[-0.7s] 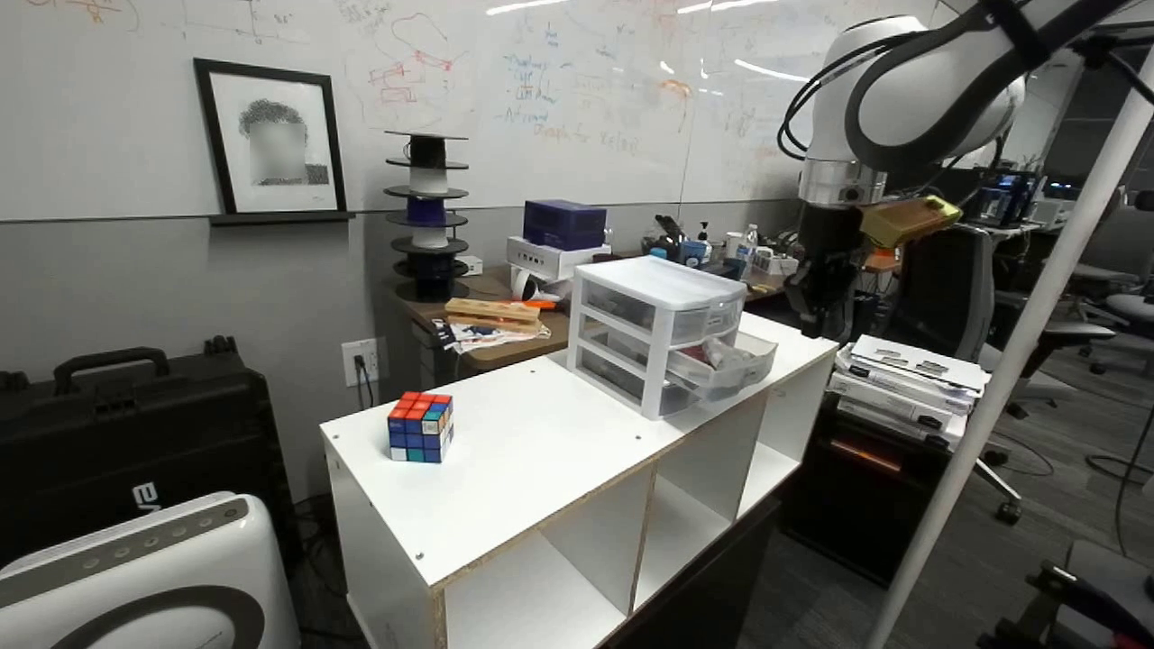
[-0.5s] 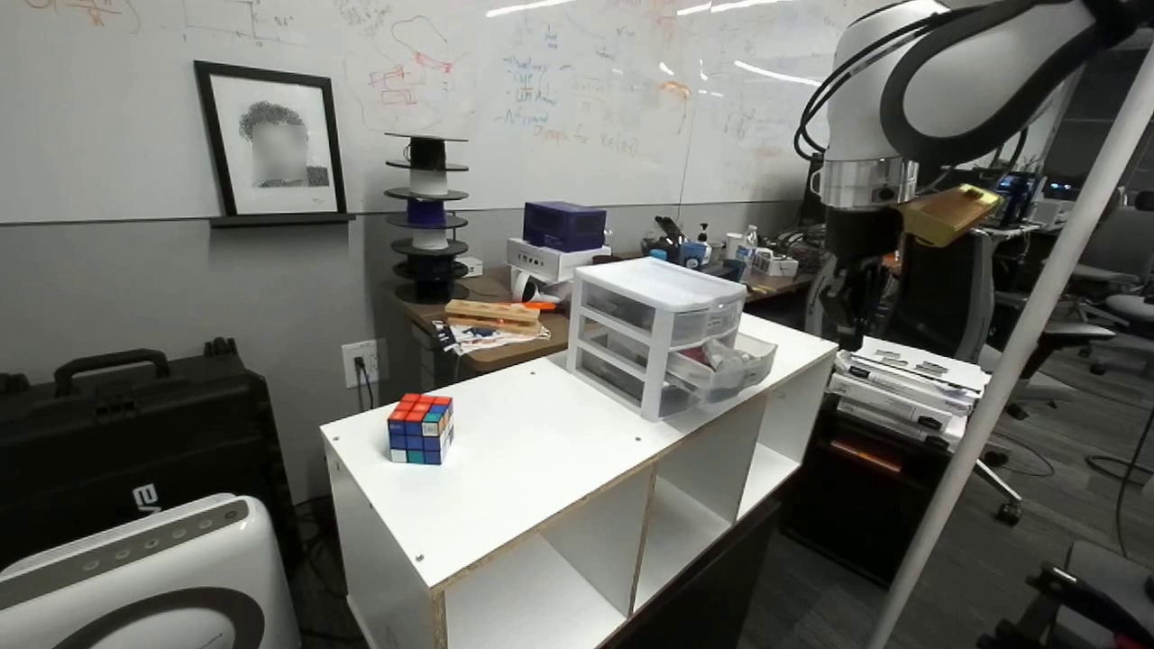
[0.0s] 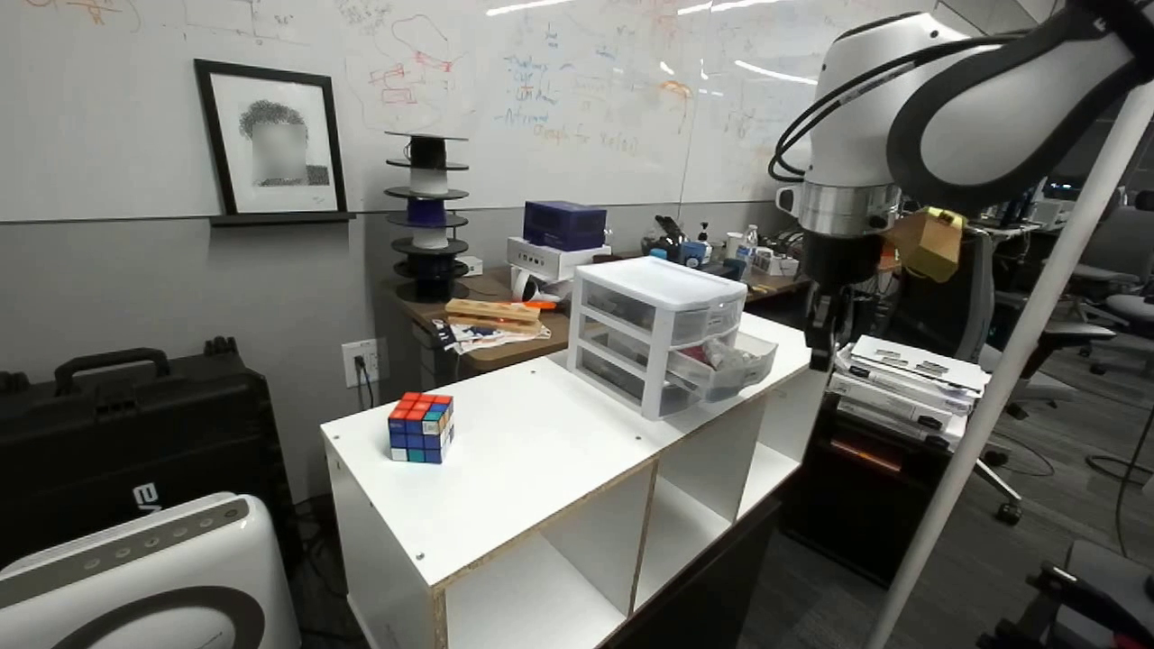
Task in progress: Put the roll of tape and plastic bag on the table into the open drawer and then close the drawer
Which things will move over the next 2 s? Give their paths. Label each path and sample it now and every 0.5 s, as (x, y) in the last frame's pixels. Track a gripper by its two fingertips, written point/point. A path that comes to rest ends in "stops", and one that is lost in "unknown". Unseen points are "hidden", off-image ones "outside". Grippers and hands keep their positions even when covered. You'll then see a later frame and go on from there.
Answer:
clear plastic drawer: (703, 352) (693, 350) (678, 344) (660, 337) (655, 335)
gripper: (820, 366)/(819, 368) (771, 376)/(770, 378) (754, 365)/(753, 366) (740, 341)/(740, 343) (732, 338)/(731, 340)

